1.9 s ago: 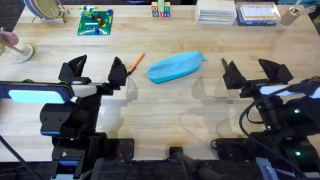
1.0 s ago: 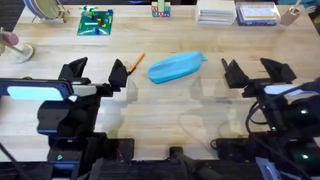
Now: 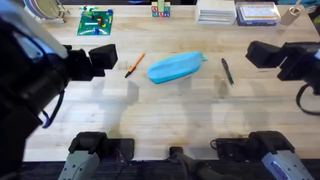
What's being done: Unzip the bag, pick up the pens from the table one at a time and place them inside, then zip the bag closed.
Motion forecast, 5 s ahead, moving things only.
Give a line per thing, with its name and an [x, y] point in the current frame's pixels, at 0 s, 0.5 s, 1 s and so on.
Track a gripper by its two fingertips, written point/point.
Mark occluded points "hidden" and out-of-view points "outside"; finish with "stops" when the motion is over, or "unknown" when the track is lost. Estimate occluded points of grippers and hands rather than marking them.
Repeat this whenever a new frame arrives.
robot's left gripper: [72, 46]/[106, 46] [78, 47]/[110, 47] [82, 50]/[113, 50] [83, 51]/[113, 50] [86, 49]/[116, 51] [113, 41]/[135, 58] [127, 36]/[141, 57] [135, 44]/[144, 62] [140, 51]/[144, 73] [143, 54]/[145, 74] [144, 52]/[146, 74]
robot's right gripper: [254, 41]/[287, 42] [246, 42]/[277, 42] [239, 45]/[268, 45] stops

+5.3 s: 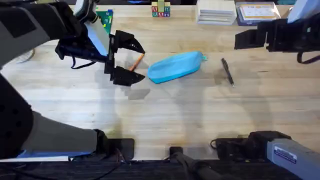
robot's left gripper: [144, 52]/[146, 74] [145, 54]/[146, 76] [145, 53]/[147, 75] [145, 51]/[149, 70] [151, 55]/[154, 73] [151, 57]/[154, 74] [153, 65]/[153, 65] stops
robot's right gripper: [239, 45]/[268, 45] [239, 45]/[268, 45] [239, 45]/[268, 45] [239, 45]/[268, 45] [239, 45]/[268, 45] [239, 45]/[268, 45] [239, 45]/[268, 45] [239, 45]/[268, 45] [236, 49]/[264, 41] [231, 56]/[254, 41] [231, 59]/[253, 41]

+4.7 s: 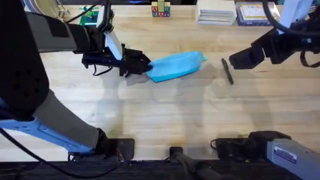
robot's right gripper: [231, 57]/[253, 42] [231, 61]/[248, 39] [229, 57]/[241, 35] [228, 53]/[236, 33] [228, 53]/[233, 34] [227, 54]/[231, 35] [227, 51]/[232, 31] [225, 51]/[230, 32] [219, 53]/[222, 35] [212, 58]/[213, 40] [207, 61]/[207, 45]

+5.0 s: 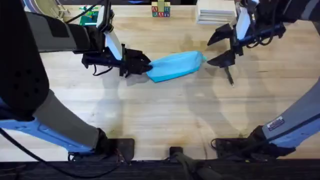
robot's right gripper: [207, 61]/[207, 45] [204, 64]/[204, 48] [202, 66]/[200, 51] [202, 66]/[200, 51] [201, 64]/[201, 53] [201, 59]/[201, 59] [201, 60]/[201, 60] [201, 59]/[201, 59] [204, 56]/[204, 56] [205, 49]/[205, 49] [203, 45]/[203, 45]

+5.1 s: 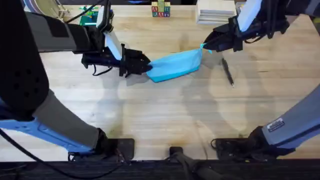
robot's left gripper: [153, 65]/[153, 65] [153, 65]/[153, 65] [153, 65]/[153, 65] [153, 65]/[153, 65] [153, 65]/[153, 65] [153, 65]/[153, 65] [153, 65]/[153, 65] [153, 65]/[153, 65] [153, 65]/[153, 65] [151, 57]/[154, 73] [151, 57]/[154, 74]
robot's right gripper: [202, 45]/[202, 45] [194, 47]/[194, 47] [185, 50]/[185, 50] [175, 56]/[175, 56] [165, 56]/[165, 56] [159, 58]/[159, 58] [151, 62]/[151, 61] [152, 66]/[149, 57] [152, 75]/[144, 53] [153, 75]/[145, 54] [168, 60]/[161, 35]

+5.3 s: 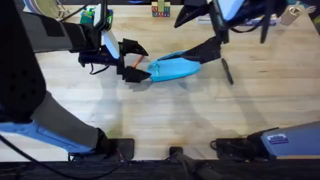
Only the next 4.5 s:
robot's left gripper: [148, 55]/[152, 72] [140, 43]/[146, 67] [126, 37]/[141, 59] [123, 36]/[140, 57] stops
robot's right gripper: [180, 54]/[175, 27] [197, 62]/[193, 34] [210, 76]/[206, 50] [216, 77]/[212, 52] [216, 77]/[212, 52] [212, 72]/[209, 46] [210, 63]/[209, 49] [208, 49]/[208, 49] [203, 46]/[203, 46] [197, 49]/[197, 49]

